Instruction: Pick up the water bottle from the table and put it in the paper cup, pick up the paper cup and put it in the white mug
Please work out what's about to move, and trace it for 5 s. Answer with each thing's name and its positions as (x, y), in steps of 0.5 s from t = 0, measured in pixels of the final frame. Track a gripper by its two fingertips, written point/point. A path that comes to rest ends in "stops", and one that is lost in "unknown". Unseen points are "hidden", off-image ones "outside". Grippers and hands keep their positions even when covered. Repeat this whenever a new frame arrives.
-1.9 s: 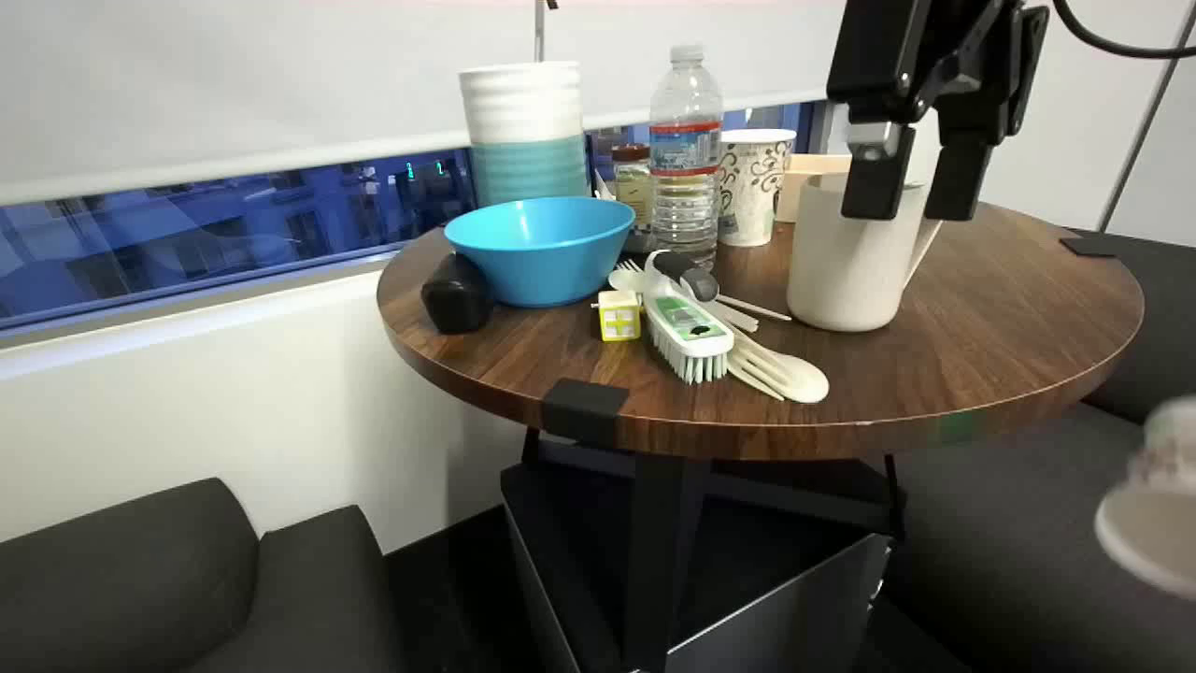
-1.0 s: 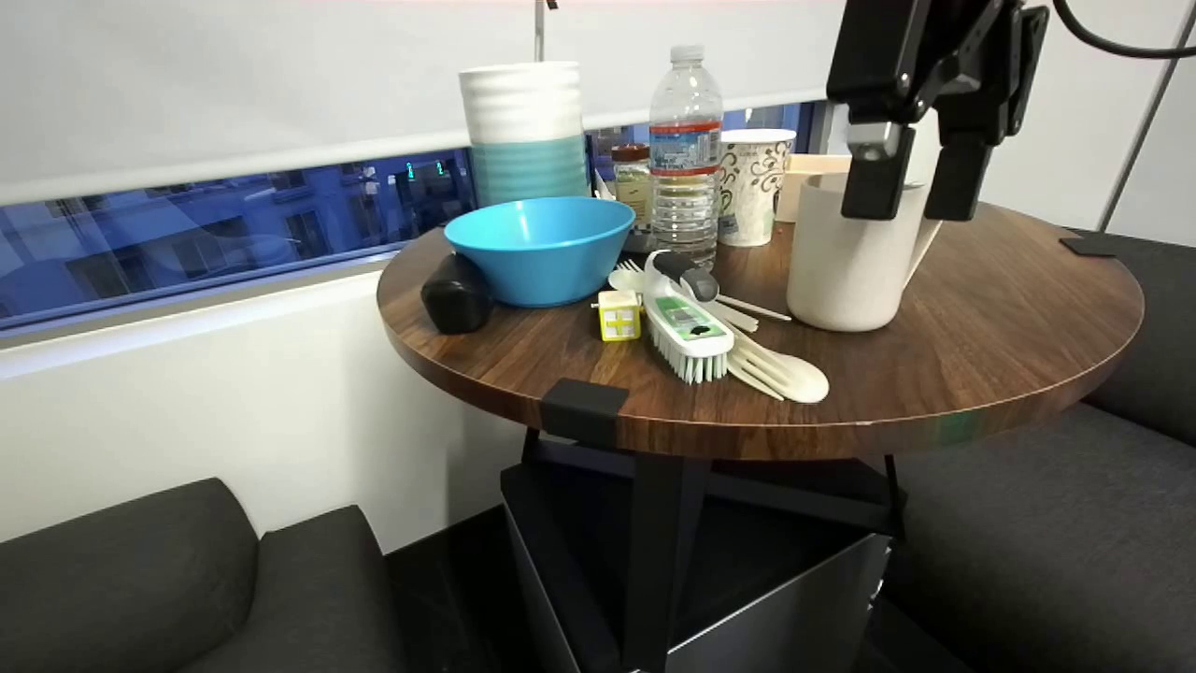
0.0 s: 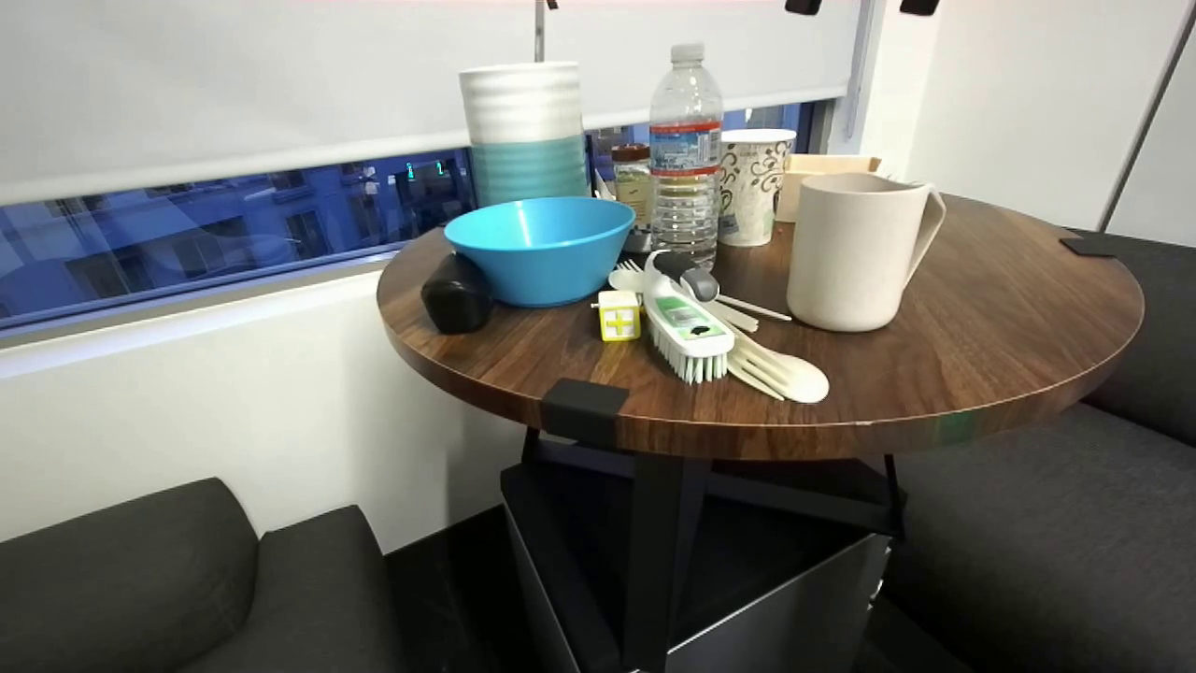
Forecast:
clear water bottle: (684, 163) (684, 163) (684, 163) (684, 163) (683, 163) (682, 163) (687, 158) (695, 119) (708, 52) (724, 6) (746, 0)
gripper: (911, 10)/(804, 10) outside outside outside (739, 32)/(662, 33) (710, 59)/(659, 61) (704, 60)/(676, 61) (711, 38)/(683, 39) outside outside outside

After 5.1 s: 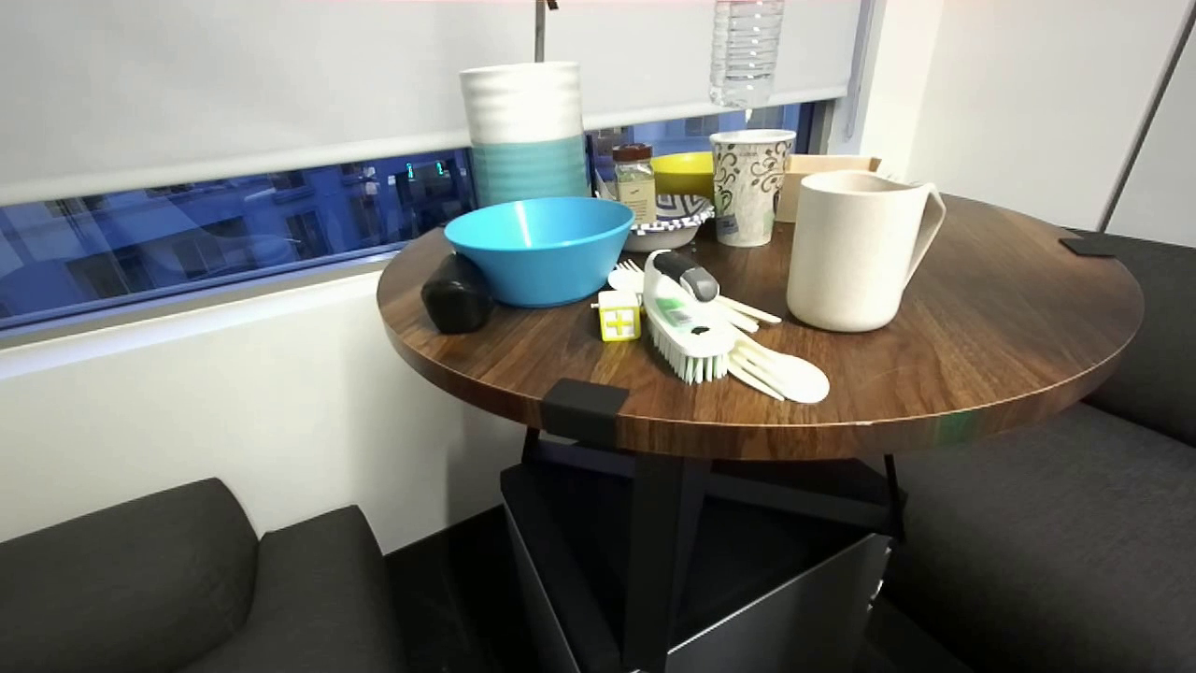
clear water bottle: (749, 0) (751, 19) (752, 46) (754, 86) (759, 123) (777, 136) (804, 142) (830, 146) (830, 146) (837, 144) (840, 144)
patterned paper cup: (751, 187) (751, 187) (751, 187) (751, 188) (758, 190) (777, 196) (799, 203) (820, 209) stops
gripper: outside outside outside outside (779, 13)/(752, 17) (792, 30)/(766, 34) (834, 24)/(806, 27) (879, 17)/(825, 21) (895, 40)/(800, 42) (934, 50)/(830, 49) (964, 57)/(854, 55)

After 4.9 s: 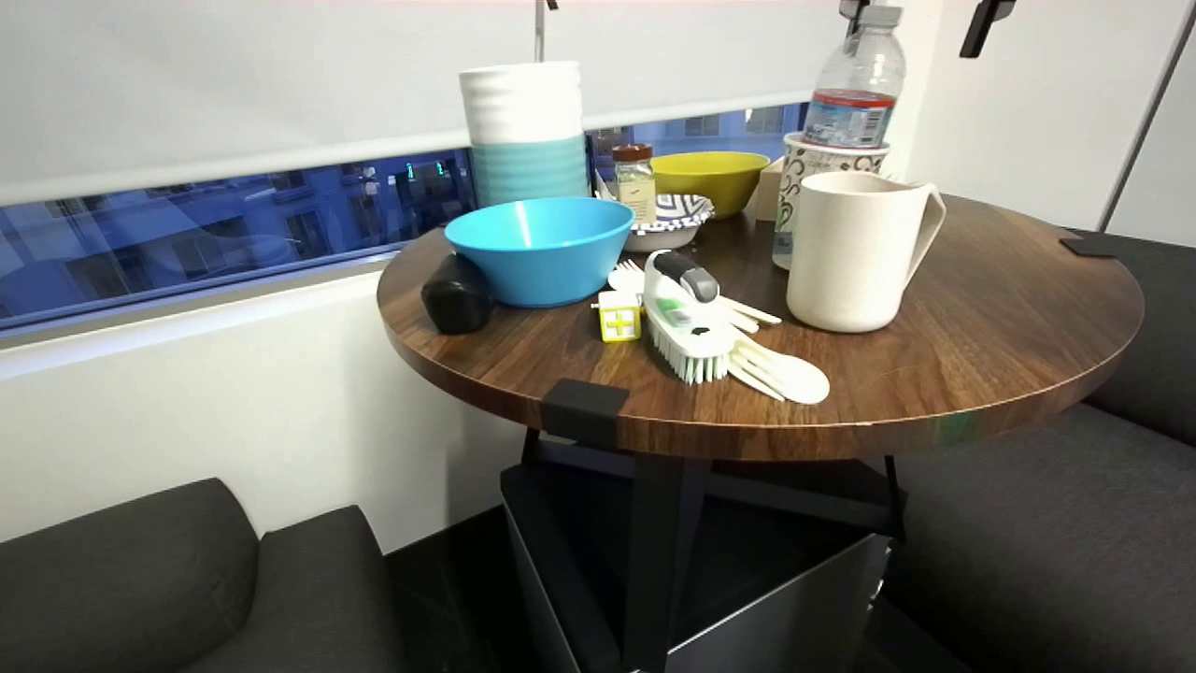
gripper: (964, 57)/(854, 55) (964, 57)/(854, 55) (993, 93)/(876, 96) (947, 138)/(842, 135) (916, 128)/(822, 114) (936, 141)/(838, 121) (955, 156)/(861, 135) (944, 162)/(857, 139) (921, 163)/(851, 142) (919, 170)/(847, 149) (889, 173)/(860, 165)

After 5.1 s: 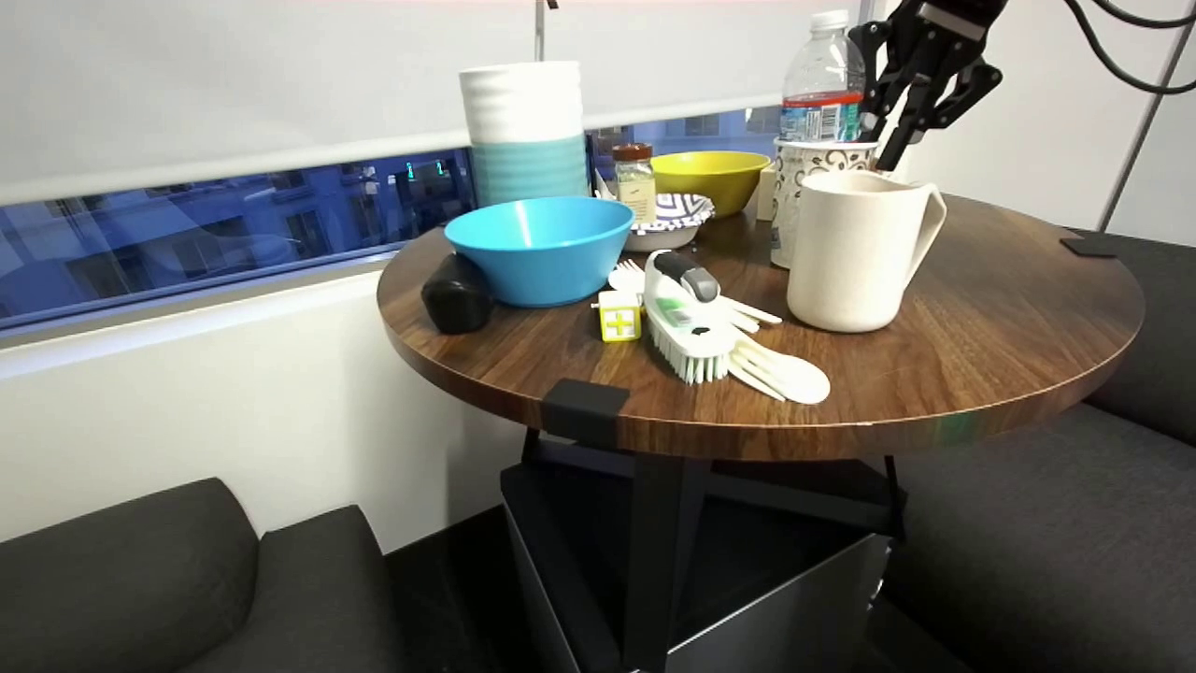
clear water bottle: (820, 142) (817, 142) (820, 103) (827, 32) (839, 2) (858, 0) (868, 0) (875, 0) (877, 0) stops
patterned paper cup: (817, 206) (815, 206) (816, 169) (821, 101) (830, 37) (848, 36) (861, 60) (866, 78) (867, 81) stops
gripper: (884, 172)/(860, 165) (862, 165)/(859, 164) (859, 147)/(856, 146) (869, 59)/(866, 58) outside outside outside (927, 23)/(923, 22) (927, 23)/(923, 22) (930, 10)/(926, 7) (939, 5)/(935, 3)

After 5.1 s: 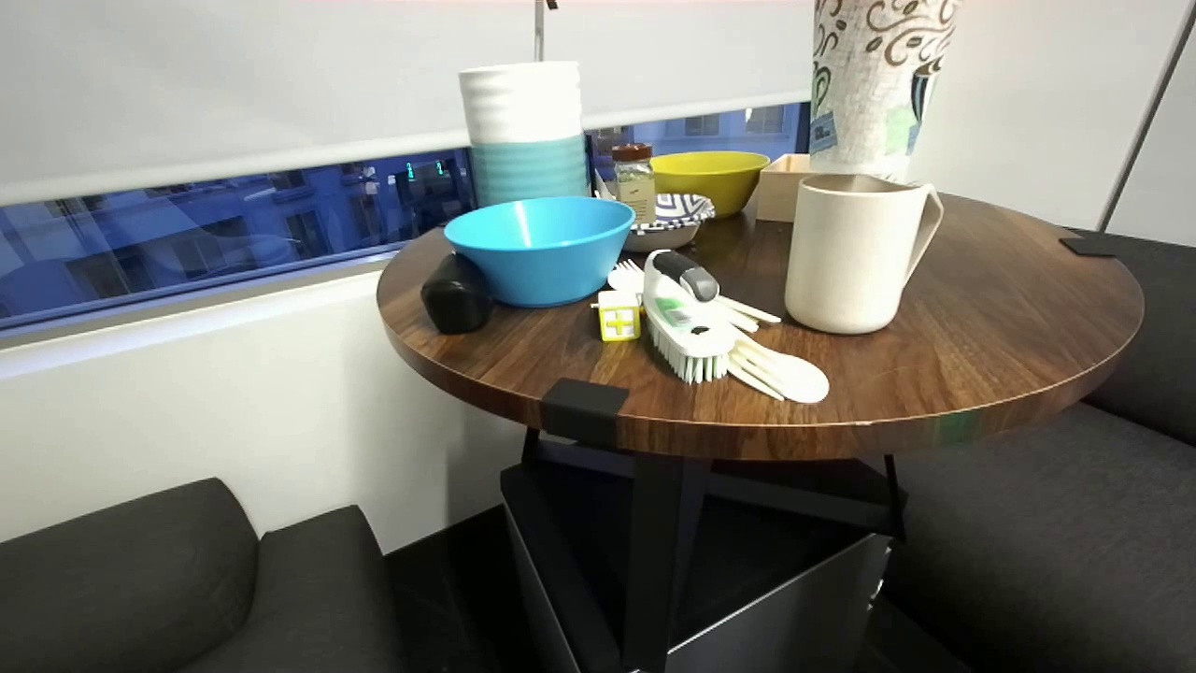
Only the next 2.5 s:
clear water bottle: (888, 0) (891, 3) (891, 14) (872, 78) (863, 125) (874, 124)
patterned paper cup: (876, 77) (880, 88) (882, 106) (871, 164) (862, 204) (869, 204)
gripper: (940, 6)/(936, 4) (941, 20)/(937, 18) (939, 48)/(935, 46) (938, 62)/(929, 58) (962, 64)/(906, 37) (994, 30)/outside

